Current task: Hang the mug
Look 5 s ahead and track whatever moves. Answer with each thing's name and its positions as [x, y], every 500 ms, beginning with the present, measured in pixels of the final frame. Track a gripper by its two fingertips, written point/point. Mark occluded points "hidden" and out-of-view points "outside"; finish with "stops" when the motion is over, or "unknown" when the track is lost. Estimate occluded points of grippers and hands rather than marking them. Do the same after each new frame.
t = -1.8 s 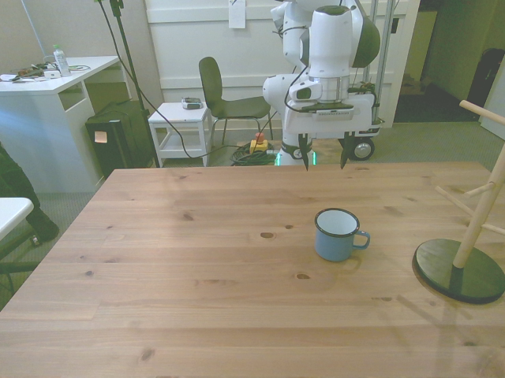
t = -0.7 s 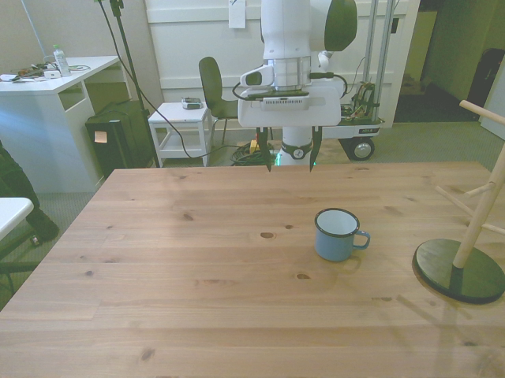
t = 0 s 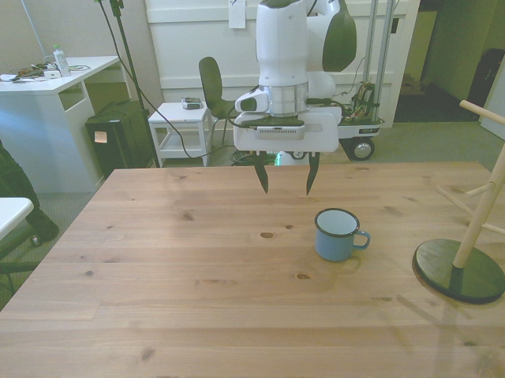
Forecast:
blue enamel mug: [339, 235] [339, 235] [339, 235] [339, 235] [339, 235] [336, 221] [332, 203] [329, 186] [336, 140] [341, 97] [344, 71]
robot gripper: [266, 193]/[307, 195] [273, 206]/[315, 208] [281, 219]/[322, 222] [290, 227]/[325, 229] [300, 231]/[325, 233] [303, 219]/[321, 220] [304, 203]/[315, 203] [306, 187]/[310, 186] [313, 139]/[318, 138] [318, 94]/[324, 94] [319, 69]/[326, 69]

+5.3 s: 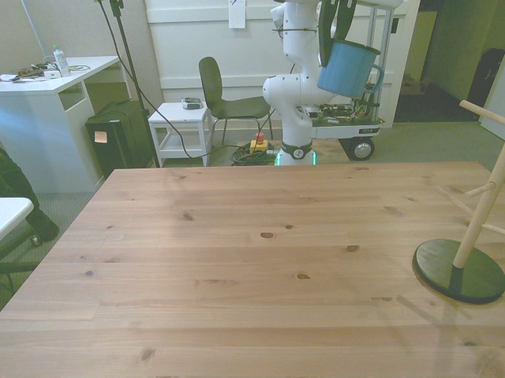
blue enamel mug: [349, 68] [363, 68] [375, 70] [383, 72] [394, 74] [401, 75] [411, 79] [420, 85] [426, 88] stops
robot gripper: [324, 67]/[331, 67] [338, 67]/[345, 67] [350, 68]/[357, 68] [358, 69]/[365, 69] [369, 72]/[375, 73] [376, 72]/[382, 73] [386, 77]/[392, 77] [395, 82]/[402, 83] [400, 85]/[406, 86] stops

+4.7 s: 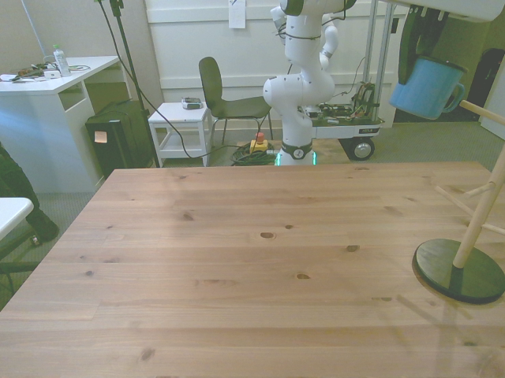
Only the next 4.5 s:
blue enamel mug: [428, 87] [430, 91] [445, 94] [460, 97] [468, 98] [468, 100] [471, 118] [451, 135] [461, 135] [462, 138]
wooden mug tree with black base: [477, 223] [477, 223] [476, 222] [475, 220] [474, 220] [474, 220] [471, 217] [462, 211] stops
robot gripper: [402, 84]/[409, 85] [405, 87]/[411, 88] [421, 90]/[427, 91] [436, 93]/[442, 94] [445, 94]/[450, 95] [444, 96]/[449, 96] [435, 99]/[445, 100] [423, 99]/[447, 103] [412, 89]/[458, 99] [360, 74]/[413, 80]

